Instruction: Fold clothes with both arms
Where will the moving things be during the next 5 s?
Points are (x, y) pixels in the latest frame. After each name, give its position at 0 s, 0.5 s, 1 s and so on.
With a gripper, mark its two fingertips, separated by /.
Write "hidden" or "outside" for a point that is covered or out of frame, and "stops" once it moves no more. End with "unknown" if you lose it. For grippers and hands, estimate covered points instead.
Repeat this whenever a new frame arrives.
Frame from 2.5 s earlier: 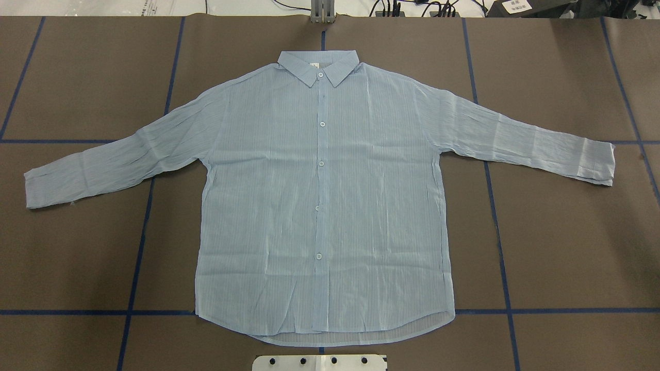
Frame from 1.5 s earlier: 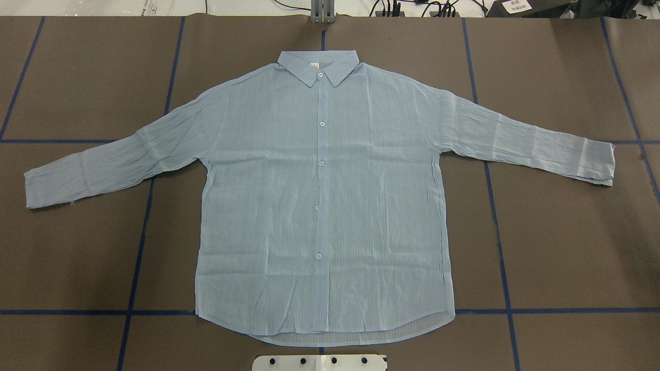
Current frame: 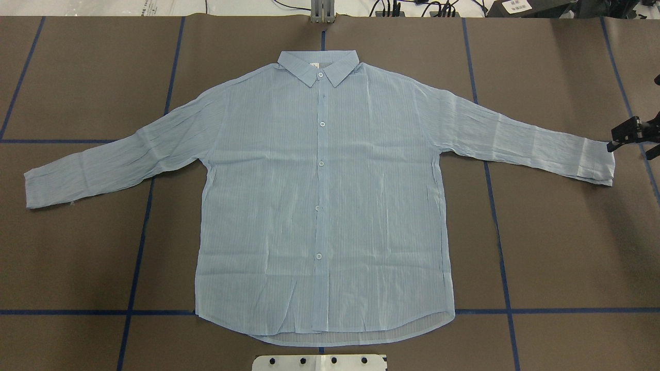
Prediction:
light blue button-up shirt: (321, 196) (321, 196) (321, 196) (321, 196) (321, 196) (321, 196) (320, 196) (317, 196) (312, 196) (305, 197) (301, 198)
robot's right gripper: (610, 149)/(647, 156) (613, 151)/(649, 160) (605, 157)/(640, 166) (592, 165)/(626, 175) (592, 169)/(621, 178) (596, 172)/(616, 178) (601, 171)/(602, 172) (577, 146)/(578, 146) (501, 118)/(502, 119) (406, 106)/(407, 107) (331, 105)/(332, 106)

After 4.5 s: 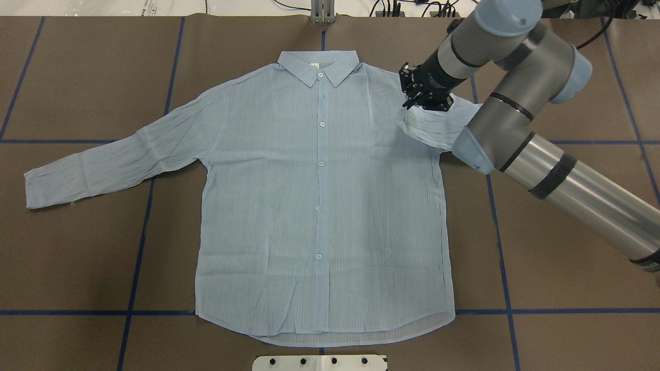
robot's left gripper: outside outside outside outside outside outside outside outside/(15, 178) (7, 193)/(39, 192) (20, 200)/(47, 199) (22, 204)/(45, 203)
robot's right gripper: (406, 106)/(407, 106) (331, 105)/(332, 106) (299, 107)/(300, 108) (294, 110)/(295, 111) (284, 110)/(292, 118) (297, 106)/(320, 127) (372, 98)/(400, 126) (418, 103)/(448, 129) (424, 106)/(454, 131) stops

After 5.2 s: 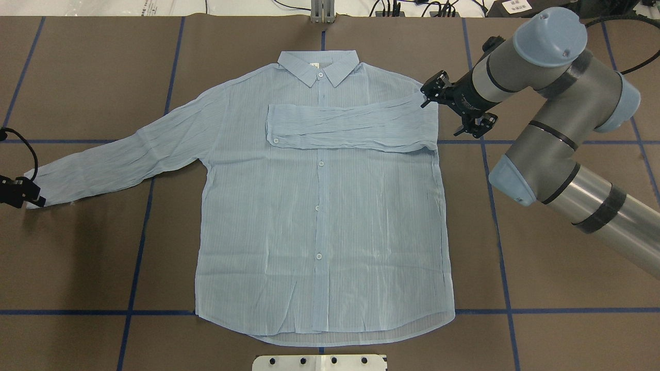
light blue button-up shirt: (298, 199) (298, 199) (300, 199) (308, 200) (317, 201) (323, 202) stops
robot's left gripper: (22, 205)/(45, 204) (26, 205)/(42, 204) (44, 198)/(44, 198) (97, 154)/(97, 154) (198, 117)/(198, 117) (313, 135)/(313, 135) (377, 144)/(377, 143) (382, 150)/(401, 135) (350, 165)/(385, 137) (286, 186)/(320, 162) (270, 189)/(304, 166)
robot's right gripper: (425, 106)/(455, 132) (425, 106)/(455, 132) (424, 106)/(455, 132) (438, 105)/(468, 131) (487, 114)/(520, 137) (521, 117)/(556, 138) (527, 117)/(562, 138) (527, 117)/(562, 138) (492, 140)/(526, 161) (442, 208)/(476, 230) (424, 264)/(456, 288)

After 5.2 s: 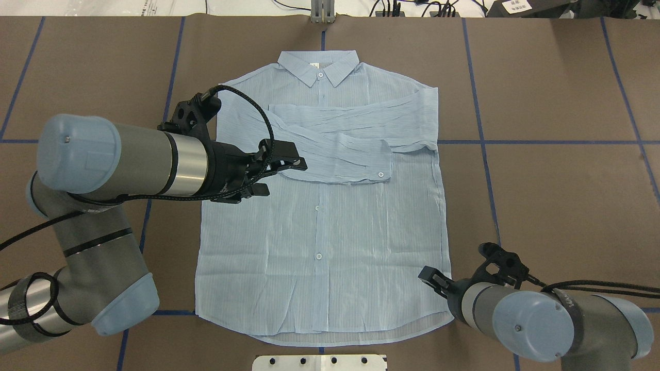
robot's left gripper: (270, 188)/(304, 165) (269, 186)/(304, 162) (266, 186)/(300, 162) (261, 188)/(295, 164) (259, 188)/(293, 164) (250, 210)/(285, 186) (226, 279)/(266, 260) (188, 315)/(225, 299) (187, 326)/(211, 315) stops
robot's right gripper: (426, 276)/(457, 300) (433, 295)/(462, 318) (439, 300)/(463, 319) (441, 303)/(460, 319) (446, 310)/(452, 315) (449, 312)/(449, 312) (449, 316)/(449, 316) (448, 316)/(448, 316) (451, 316)/(451, 316) (460, 314)/(460, 314) (468, 315)/(468, 315)

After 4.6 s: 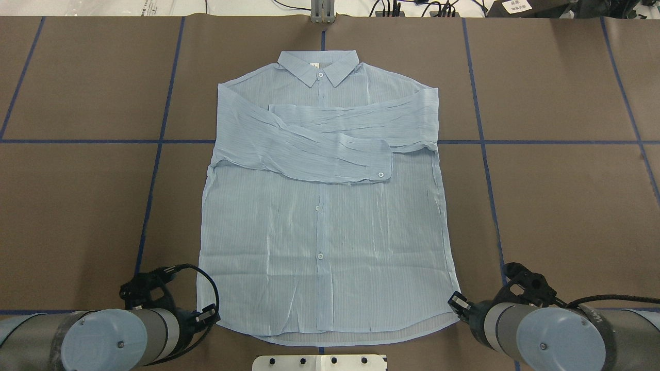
light blue button-up shirt: (327, 204) (328, 204) (329, 204) (329, 204) (329, 204) (329, 204) (331, 210) (332, 198) (332, 177) (332, 157) (331, 148)
robot's left gripper: (190, 330)/(213, 318) (190, 330)/(213, 319) (194, 329)/(216, 318) (200, 322)/(221, 312) (209, 314)/(220, 309) (216, 311)/(217, 311) (219, 319)/(219, 319) (213, 285)/(213, 285) (222, 228)/(222, 227) (220, 176)/(220, 176) (225, 134)/(225, 134)
robot's right gripper: (463, 314)/(463, 314) (469, 315)/(469, 315) (470, 316)/(470, 316) (470, 316)/(470, 316) (470, 316)/(470, 316) (470, 315)/(470, 315) (472, 313)/(472, 313) (480, 278)/(480, 278) (466, 226)/(466, 226) (474, 167)/(474, 167) (461, 134)/(461, 134)

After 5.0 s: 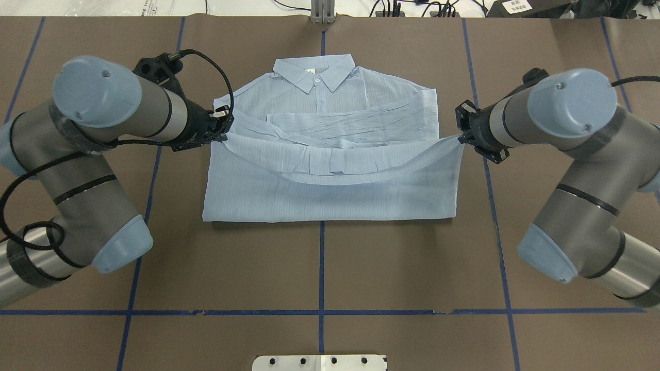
light blue button-up shirt: (331, 147) (329, 143) (327, 139) (327, 137) stops
robot's left gripper: (226, 132)/(226, 132) (223, 121)/(224, 121) (221, 121)/(221, 121) (224, 112)/(224, 112) (227, 101)/(227, 101) (223, 94)/(223, 94) (215, 92)/(226, 87) (204, 82)/(221, 75) stops
robot's right gripper: (459, 131)/(459, 131) (447, 106)/(447, 106) (443, 94)/(443, 94) (439, 86)/(439, 86) (440, 86)/(440, 86) (439, 86)/(439, 86) (429, 79)/(442, 93) (429, 115)/(452, 144) (434, 156)/(457, 185) (436, 165)/(454, 188) (435, 172)/(450, 190)

